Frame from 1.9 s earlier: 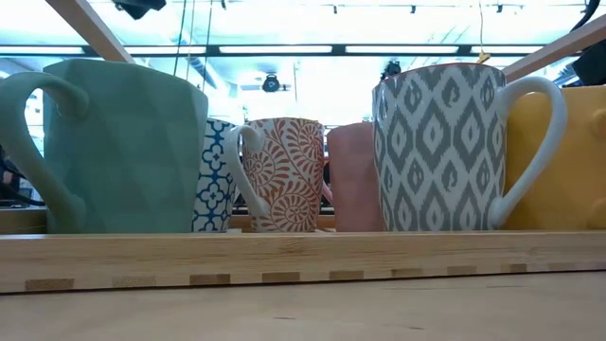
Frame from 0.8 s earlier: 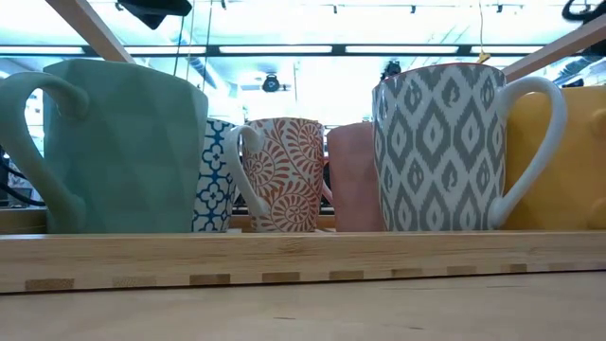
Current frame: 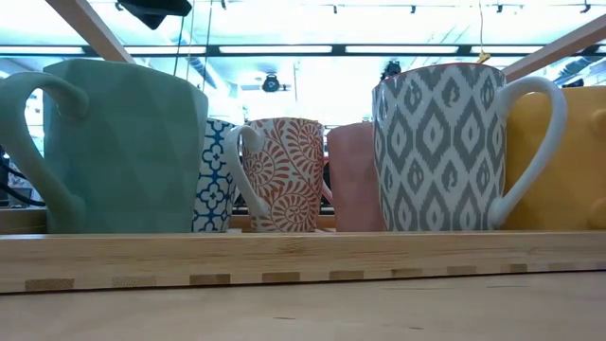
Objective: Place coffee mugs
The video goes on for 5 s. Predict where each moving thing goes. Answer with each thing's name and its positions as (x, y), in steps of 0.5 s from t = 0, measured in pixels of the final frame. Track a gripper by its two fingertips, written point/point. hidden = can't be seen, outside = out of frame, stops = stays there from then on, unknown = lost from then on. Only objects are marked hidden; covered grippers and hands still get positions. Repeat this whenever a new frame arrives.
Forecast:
light blue faceted mug: hidden hidden hidden (327, 8) (312, 37) (302, 67) (299, 96) (297, 119) (298, 130) (298, 140) (294, 146)
robot's right gripper: outside outside outside outside (312, 48)/(310, 50) (294, 68)/(293, 70) (293, 92)/(291, 94) (292, 123)/(290, 125) (293, 132)/(291, 134) stops

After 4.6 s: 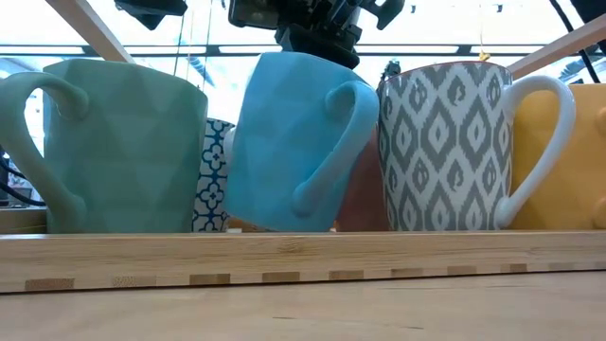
light blue faceted mug: (298, 142) (293, 148) (287, 153) (284, 157) (290, 157) stops
robot's right gripper: (294, 132)/(291, 134) (296, 129)/(289, 136) (299, 127)/(287, 138) (299, 127)/(287, 138) (306, 98)/(293, 110) (289, 3)/(278, 24) outside outside outside (482, 8)/(475, 23) (500, 5)/(488, 24)

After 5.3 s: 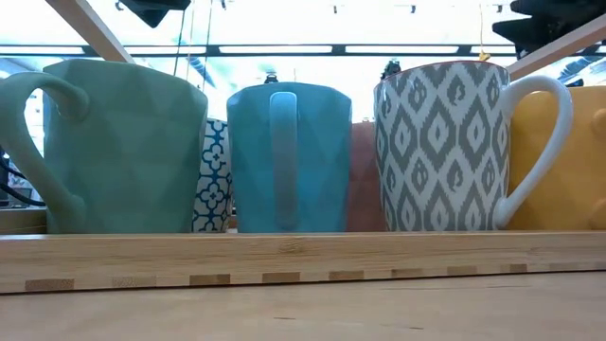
robot's left gripper: (194, 5)/outside outside outside outside outside (144, 9)/outside (162, 53)/(155, 46) (160, 85)/(150, 79) (158, 79)/(145, 71) (153, 59)/(136, 48) (155, 56)/(139, 45)
robot's right gripper: (505, 11)/(489, 30) (483, 42)/(474, 54) (479, 75)/(469, 84) (477, 80)/(468, 87) stops

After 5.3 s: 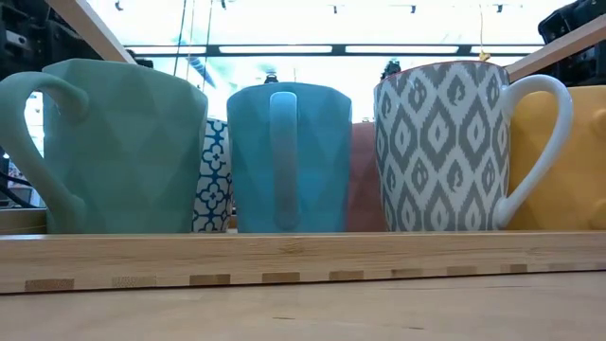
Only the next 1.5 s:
robot's left gripper: (155, 66)/(139, 57) (154, 85)/(137, 77) stops

